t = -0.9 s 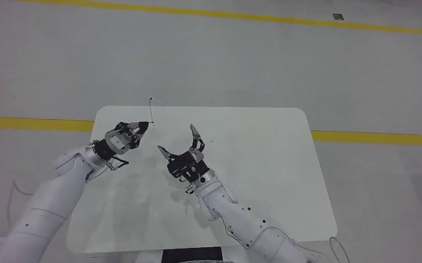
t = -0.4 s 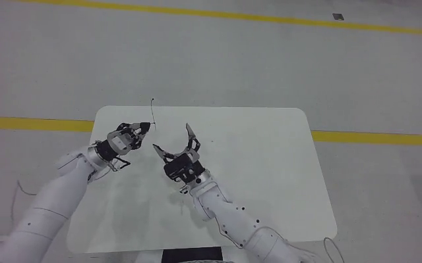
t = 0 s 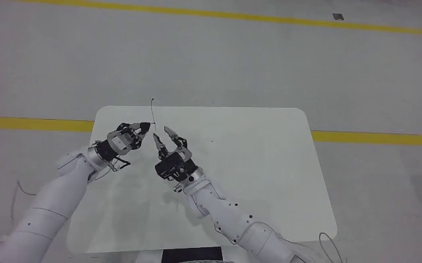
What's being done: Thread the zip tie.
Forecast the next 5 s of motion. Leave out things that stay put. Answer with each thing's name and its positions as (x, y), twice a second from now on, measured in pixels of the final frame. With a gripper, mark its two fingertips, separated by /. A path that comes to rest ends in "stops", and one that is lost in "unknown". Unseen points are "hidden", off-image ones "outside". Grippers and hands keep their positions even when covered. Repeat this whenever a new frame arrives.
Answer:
thin black zip tie: (153, 114) (153, 114) (153, 114) (153, 114) (154, 117) (156, 120) (158, 124) (162, 125) (166, 125) (167, 127) (165, 131)
right gripper: (154, 133)/(164, 126) (152, 133)/(160, 127) (151, 131)/(158, 126) (152, 128)/(157, 125) (157, 127)/(161, 125) (164, 127)/(166, 125) (170, 126)/(171, 126) (175, 127)/(176, 127) (179, 128)/(180, 127) (184, 127)/(185, 127) (190, 128)/(196, 126)

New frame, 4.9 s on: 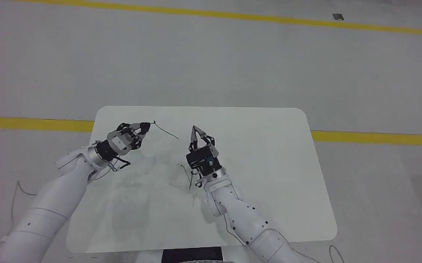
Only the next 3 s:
thin black zip tie: (165, 131) (165, 131) (165, 131) (167, 133) (175, 136) (181, 137) (181, 143)
small black eyelet pin: (151, 124) (151, 124) (151, 124) (153, 124) (161, 127) (168, 126) (170, 134)
left gripper: (150, 123)/(150, 125) (150, 123)/(150, 125) (150, 123)/(150, 125) (152, 124)/(151, 126) (160, 126)/(160, 128) (166, 126)/(166, 128) (168, 133)/(168, 135)
right gripper: (193, 126)/(194, 126) (179, 137)/(200, 126) (187, 135)/(212, 127) (203, 127)/(222, 128) (227, 116)/(231, 126) stops

